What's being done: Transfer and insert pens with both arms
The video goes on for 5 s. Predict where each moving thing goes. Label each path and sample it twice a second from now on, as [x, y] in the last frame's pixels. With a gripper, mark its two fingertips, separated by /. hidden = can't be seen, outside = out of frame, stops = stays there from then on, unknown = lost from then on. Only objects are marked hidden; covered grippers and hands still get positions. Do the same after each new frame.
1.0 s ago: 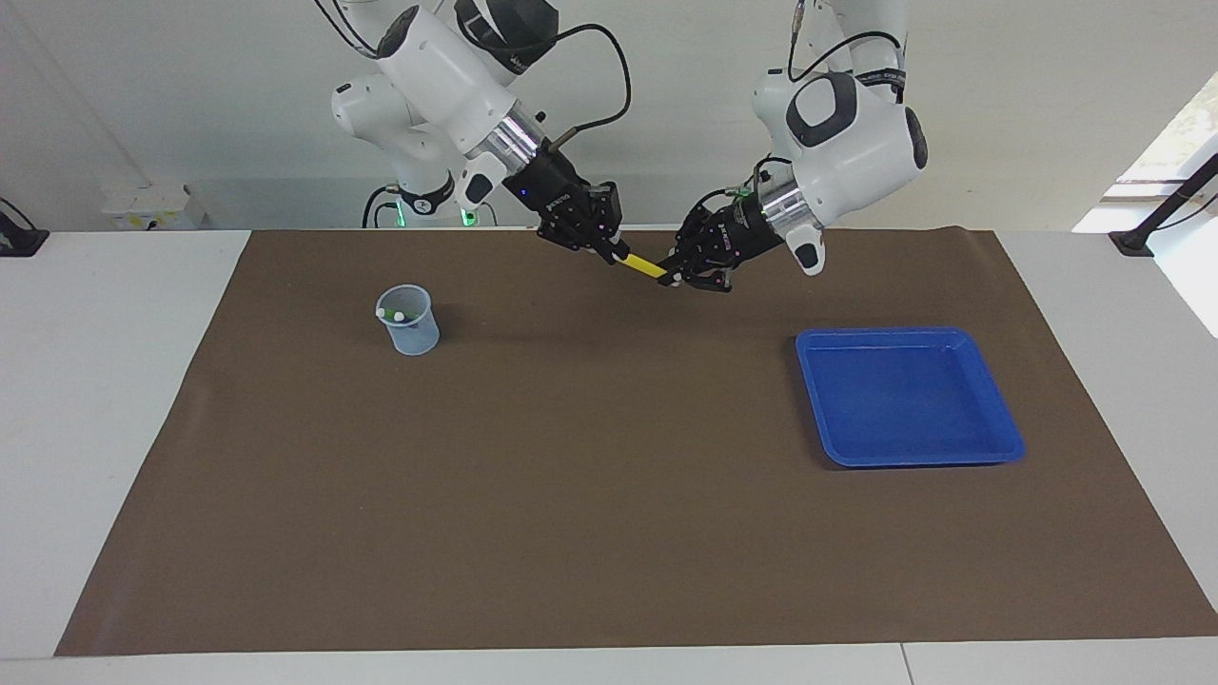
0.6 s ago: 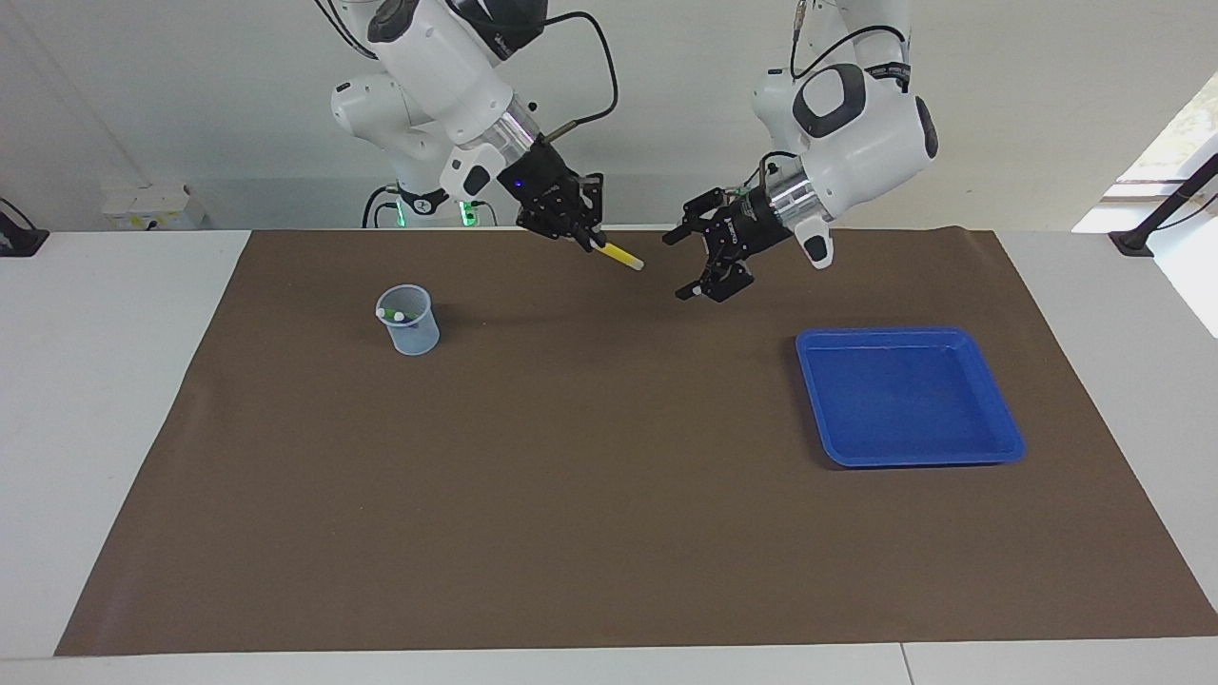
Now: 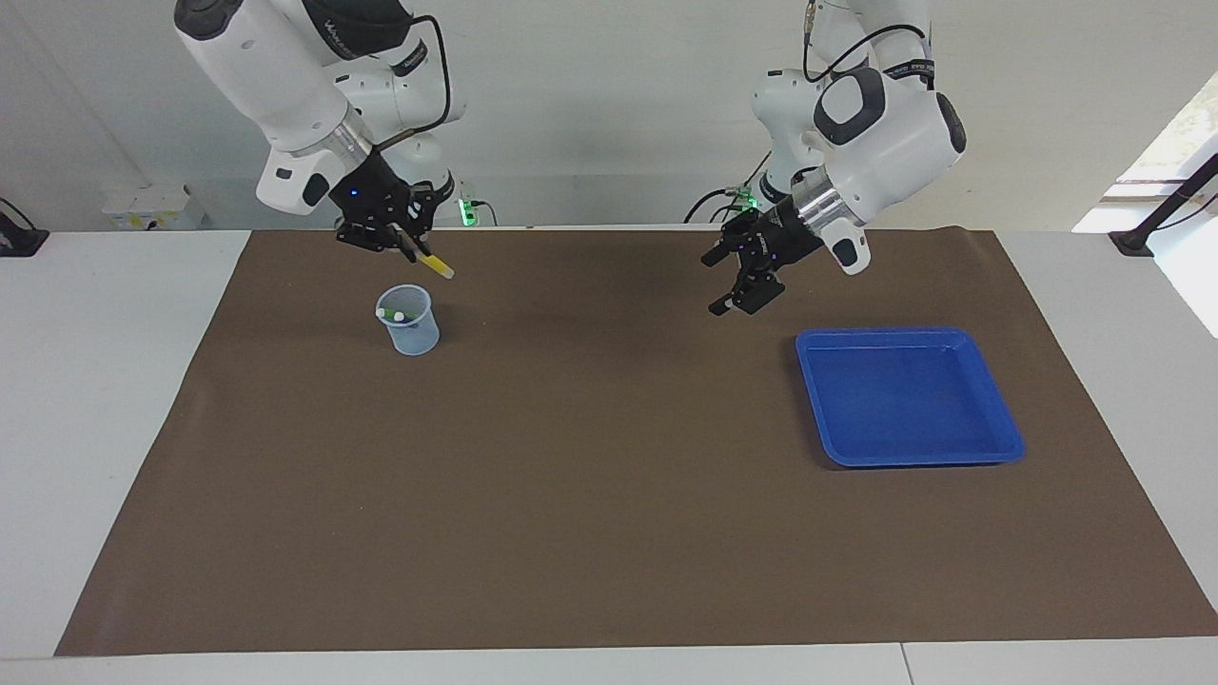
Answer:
yellow pen: [430, 261] [418, 285] [412, 303] [405, 313] stops
robot's left gripper: [715, 311]/[706, 266] [752, 310]/[771, 282] [830, 285]/[876, 268] [856, 263]/[920, 259] [850, 279]/[912, 277] [860, 263]/[922, 260] stops
robot's right gripper: [415, 257]/[426, 252] [408, 289]/[418, 284] [407, 297]/[416, 292] [398, 311]/[428, 295] [343, 261]/[403, 234] [267, 233]/[340, 215] [259, 240]/[334, 226] [249, 236]/[322, 228] stops

